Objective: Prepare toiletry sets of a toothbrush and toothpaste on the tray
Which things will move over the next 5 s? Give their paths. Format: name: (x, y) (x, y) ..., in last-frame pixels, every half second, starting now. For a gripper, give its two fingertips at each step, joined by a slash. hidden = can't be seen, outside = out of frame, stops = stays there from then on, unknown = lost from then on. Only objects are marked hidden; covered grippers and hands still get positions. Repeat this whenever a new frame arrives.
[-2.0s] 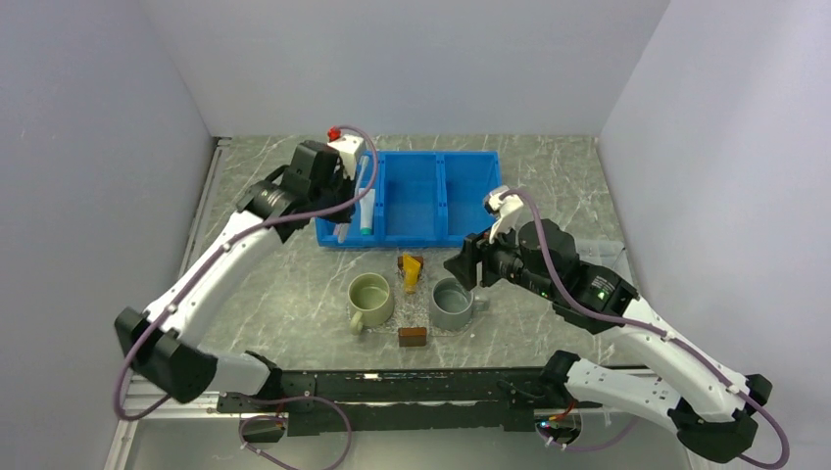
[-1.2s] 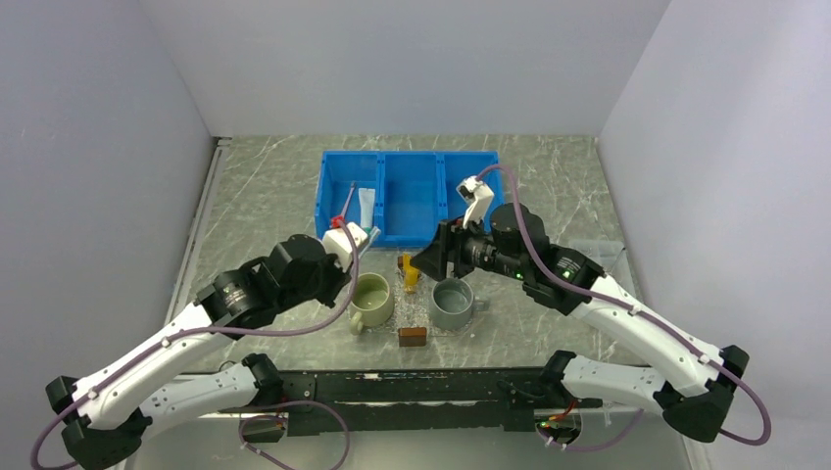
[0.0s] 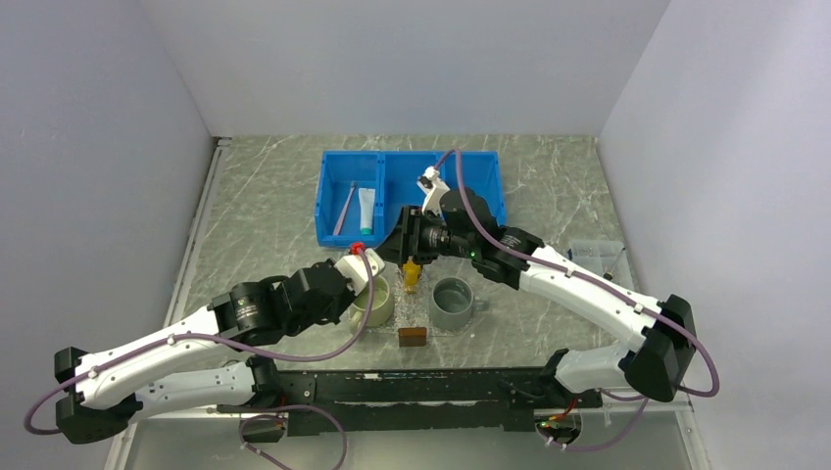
light blue toothbrush: (367, 279) (367, 279) (367, 279) (369, 278) (387, 283) (405, 281) (419, 276) (415, 274) (412, 277) (412, 281) (412, 284)
robot's left gripper: (350, 286)/(353, 288) (351, 286)/(353, 289) (350, 286)/(354, 290) (340, 276)/(361, 300) (335, 265)/(361, 289) (316, 250)/(349, 268) (293, 244)/(331, 256) stops
robot's right gripper: (374, 253)/(388, 253) (375, 252)/(381, 252) (376, 254)/(378, 254) (379, 256)/(381, 255) (398, 259)/(401, 258) (420, 255)/(423, 254) (419, 258)/(422, 257) (412, 259)/(415, 257) (406, 267)/(408, 265) stops

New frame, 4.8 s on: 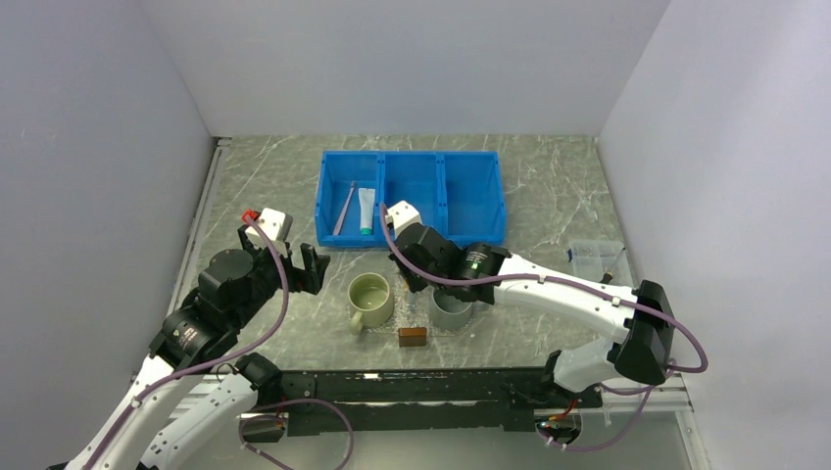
light blue toothbrush: (412, 283) (412, 284) (412, 284) (412, 285) (412, 285) (413, 286) (413, 287) (412, 287) (409, 286) (427, 311) (451, 345)

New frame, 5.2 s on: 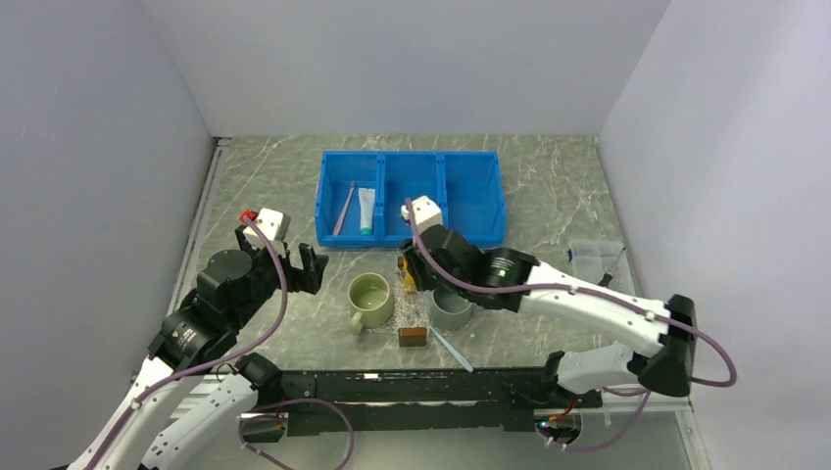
light blue toothbrush: (451, 348) (451, 348) (451, 348) (451, 348) (450, 348) (449, 350) (457, 354) (467, 359) (458, 360) (430, 355) (393, 349)
robot's left gripper: (287, 244)/(326, 255) (286, 244)/(326, 255) (285, 244)/(325, 255) (284, 244)/(324, 255) (284, 244)/(324, 255) (284, 244)/(324, 255) (285, 244)/(325, 255) (290, 245)/(330, 258) (316, 255)/(349, 271) (349, 279)/(365, 310) (359, 307)/(358, 343)
robot's right gripper: (409, 268)/(419, 262) (443, 314)/(457, 306) (449, 343)/(465, 336) (442, 346)/(457, 339) (444, 349)/(452, 345) (446, 349)/(449, 347) (449, 351)/(452, 349) (471, 363)/(474, 361) (468, 360)/(470, 358) (435, 364)/(437, 362) (401, 358)/(402, 354)

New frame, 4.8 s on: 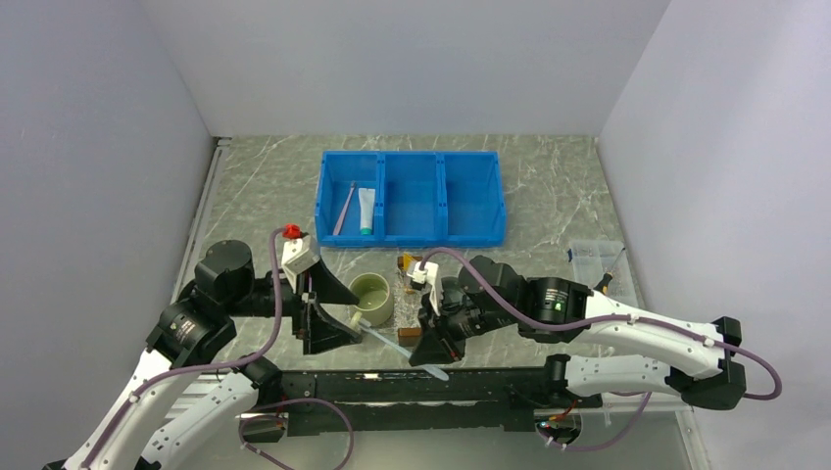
light blue toothbrush: (403, 351) (386, 348) (384, 349) (390, 344) (398, 321) (401, 297) (396, 276) (402, 273) (406, 273) (408, 276) (409, 279)
robot's left gripper: (358, 300)/(361, 336) (359, 318)/(354, 350) (356, 326)/(353, 345) (358, 331)/(357, 332) (365, 298)/(366, 299) (383, 281)/(384, 282) (390, 267)/(392, 268) (400, 266)/(401, 267) (402, 272)/(403, 273) (403, 277)/(405, 278) (407, 278)/(408, 279)
robot's right gripper: (411, 360)/(412, 357) (393, 356)/(393, 353) (392, 357)/(392, 354) (394, 360)/(395, 353) (421, 324)/(435, 303) (442, 310)/(463, 293) (447, 315)/(468, 299) (454, 316)/(475, 300) stops

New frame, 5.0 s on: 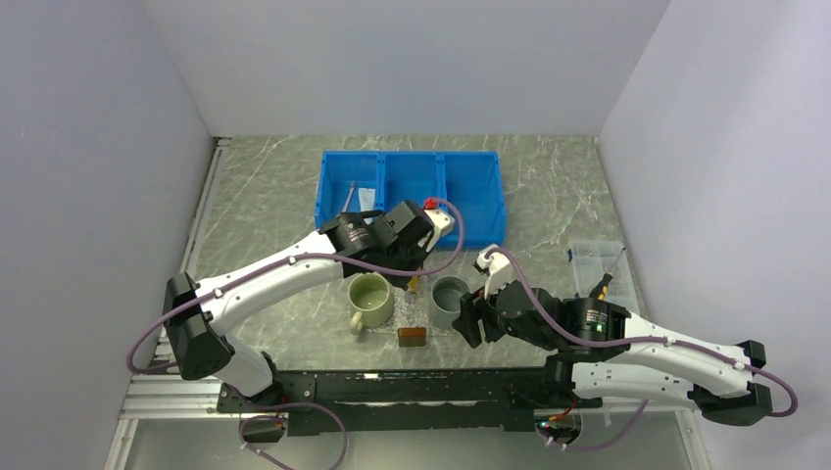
robot's left gripper: (407, 278)/(408, 278) (410, 279)/(411, 280) (412, 279)/(413, 280) (415, 277)/(418, 279) (417, 278)/(422, 282) (422, 272)/(427, 277) (425, 267)/(431, 273) (422, 242)/(435, 253) (365, 184)/(390, 194) (329, 171)/(362, 178) (341, 192)/(357, 194)

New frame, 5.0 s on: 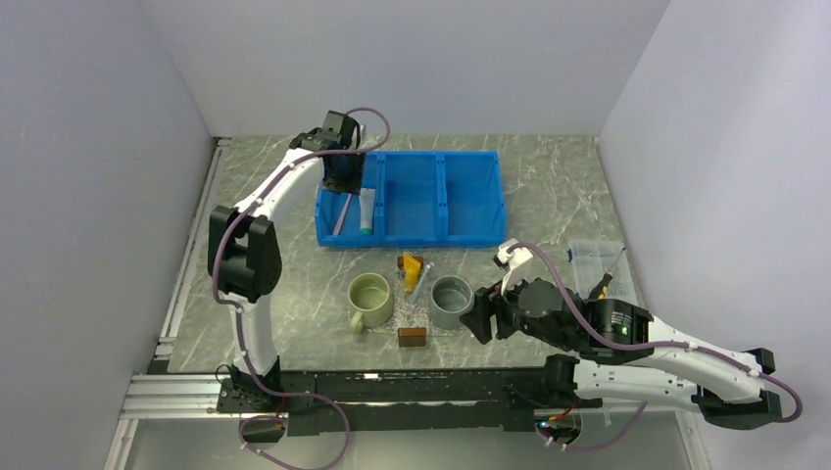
pink toothbrush: (344, 209) (344, 209) (344, 209) (344, 209) (344, 209) (344, 209) (340, 199) (339, 186) (346, 206) (362, 260) (369, 297)
robot's left gripper: (341, 192)/(357, 195) (341, 205)/(355, 207) (338, 207)/(353, 209) (343, 208)/(350, 209) (343, 208)/(349, 209) (346, 209)/(346, 209) (344, 193)/(344, 193) (343, 179)/(343, 179) (349, 205)/(349, 205) (363, 263)/(363, 263) (369, 301)/(369, 301)
robot's right gripper: (461, 315)/(484, 300) (463, 317)/(486, 302) (463, 318)/(485, 303) (464, 317)/(486, 303) (465, 317)/(488, 303) (465, 318)/(488, 303) (465, 318)/(487, 303) (456, 310)/(478, 293) (436, 298)/(460, 278) (417, 265)/(437, 246) (406, 276)/(416, 255)

